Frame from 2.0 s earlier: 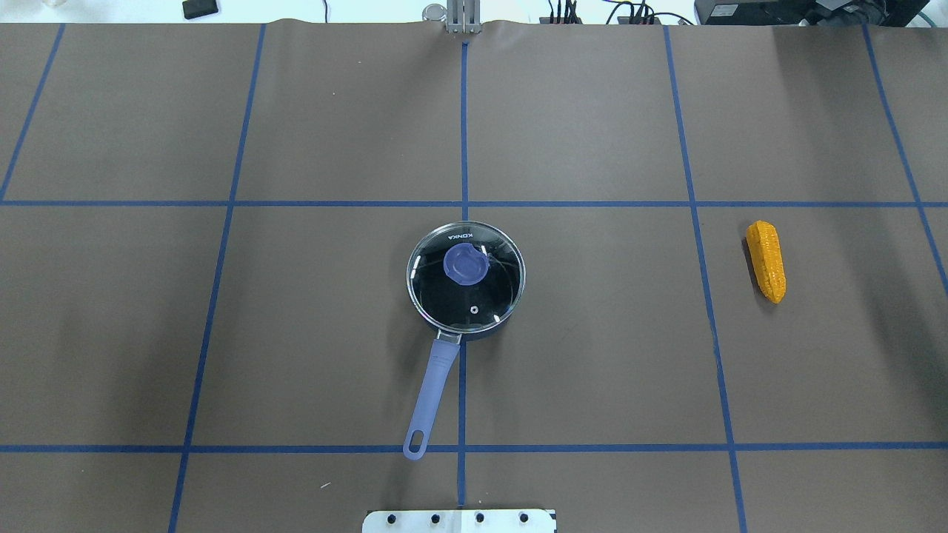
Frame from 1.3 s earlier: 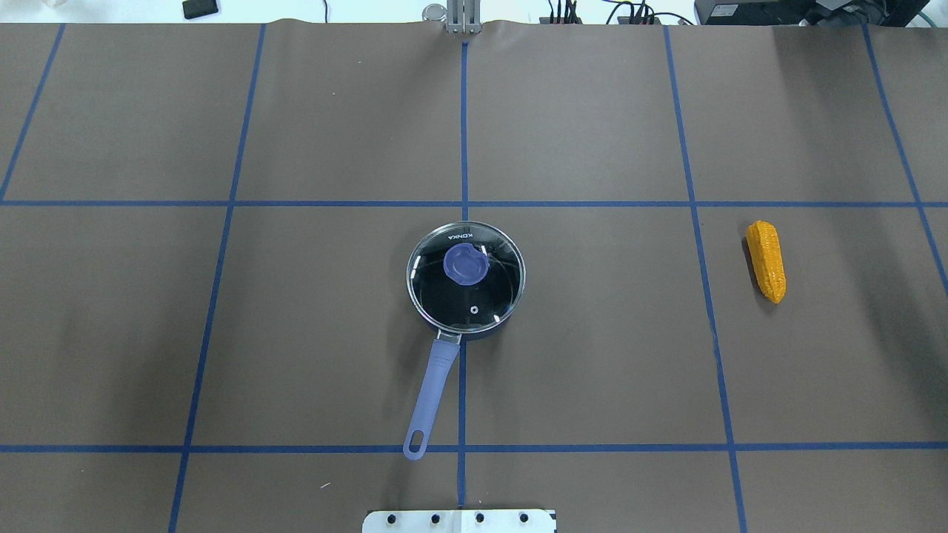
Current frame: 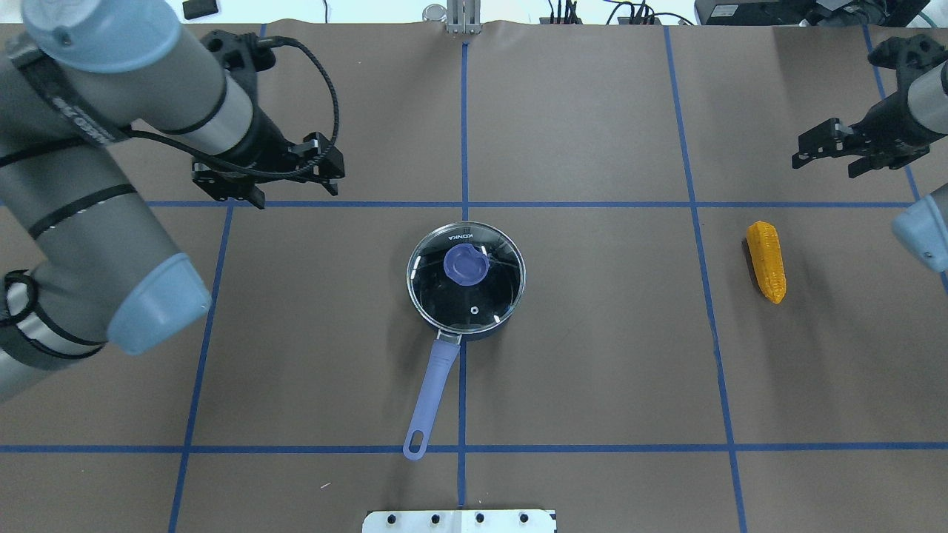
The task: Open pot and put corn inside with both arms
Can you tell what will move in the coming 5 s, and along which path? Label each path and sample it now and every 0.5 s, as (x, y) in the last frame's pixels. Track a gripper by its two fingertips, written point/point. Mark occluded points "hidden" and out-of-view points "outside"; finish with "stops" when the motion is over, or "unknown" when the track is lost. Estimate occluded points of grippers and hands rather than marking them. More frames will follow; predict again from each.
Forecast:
glass lid with blue knob: (465, 277) (465, 277) (465, 277) (465, 277) (465, 277) (465, 277) (465, 277) (467, 276) (469, 275) (471, 273) (450, 265)
yellow corn cob: (766, 262) (766, 262) (766, 262) (766, 262) (766, 262) (766, 262) (766, 262) (763, 262) (757, 262) (753, 256) (741, 246)
robot's left gripper: (264, 199)/(330, 188) (360, 227)/(426, 213) (412, 235)/(477, 222) (428, 256)/(490, 244) (437, 271)/(497, 261) (440, 276)/(500, 266) (440, 276)/(500, 265) (443, 276)/(497, 266) (447, 275)/(495, 267) (451, 275)/(493, 267) (449, 267)/(493, 259)
robot's right gripper: (796, 163)/(848, 171) (756, 180)/(808, 188) (750, 211)/(803, 217) (742, 234)/(793, 238) (742, 239)/(794, 243) (741, 245)/(793, 248) (733, 252)/(781, 254) (735, 253)/(773, 255) (739, 254)/(767, 255) (740, 254)/(761, 255) (737, 239)/(758, 241)

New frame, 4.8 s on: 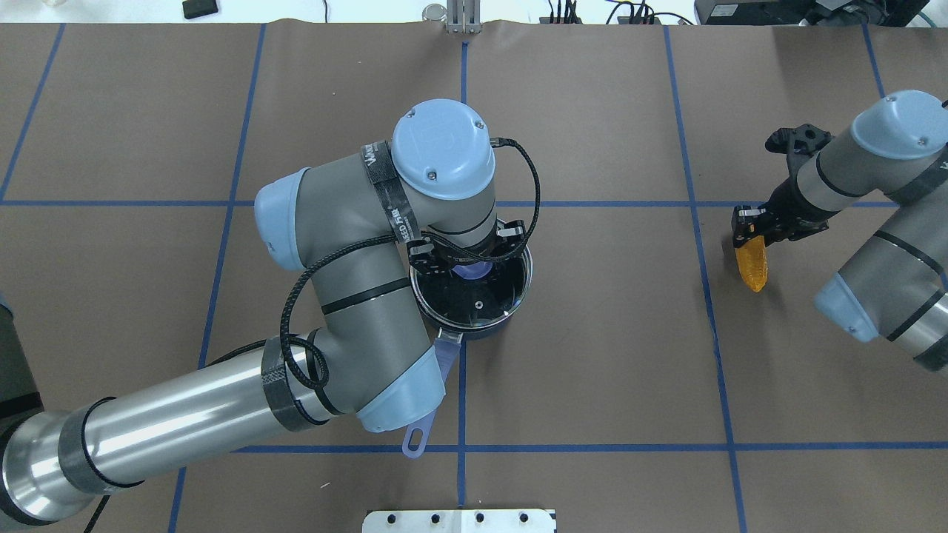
glass lid with blue knob: (472, 271) (399, 250) (326, 229) (252, 219) (184, 222) (140, 244) (112, 268) (95, 283) stops
yellow corn cob: (749, 252) (722, 235) (695, 217) (644, 216) (585, 226) (542, 249) (520, 260) (511, 262) (509, 262) (497, 263) (481, 269)
robot's left gripper: (452, 270)/(495, 263) (401, 250)/(447, 244) (300, 220)/(346, 221) (223, 213)/(267, 218) (151, 213)/(192, 222) (107, 234)/(144, 246) (77, 263)/(112, 275) (62, 275)/(96, 288) (59, 275)/(97, 289) (53, 270)/(102, 288) (41, 255)/(89, 270)
robot's right gripper: (736, 244)/(757, 246) (730, 219)/(751, 222) (694, 196)/(718, 201) (624, 202)/(648, 210) (572, 209)/(596, 218) (533, 231)/(558, 239) (508, 240)/(533, 248) (504, 240)/(530, 248) (504, 240)/(529, 247) (492, 242)/(516, 250) (479, 252)/(503, 259)

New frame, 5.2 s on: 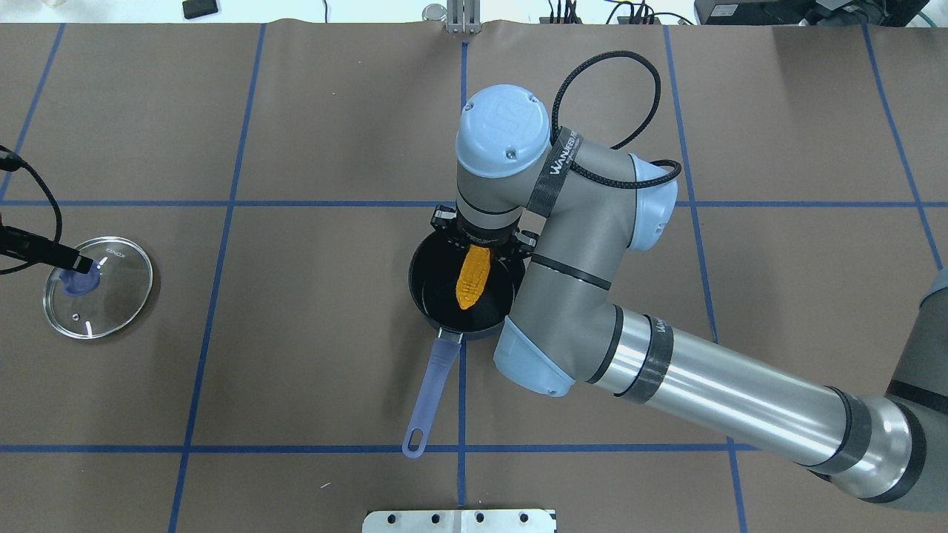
robot's left gripper: (38, 252)/(87, 267) (36, 252)/(86, 266) (37, 251)/(86, 265) (11, 227)/(63, 242) outside outside outside outside outside outside outside
robot's right gripper: (469, 253)/(492, 260) (458, 251)/(481, 258) (447, 231)/(502, 246) (551, 145)/(611, 156) (741, 111)/(799, 109) (865, 119)/(920, 112) (910, 117)/outside (937, 109)/outside (943, 105)/outside outside outside

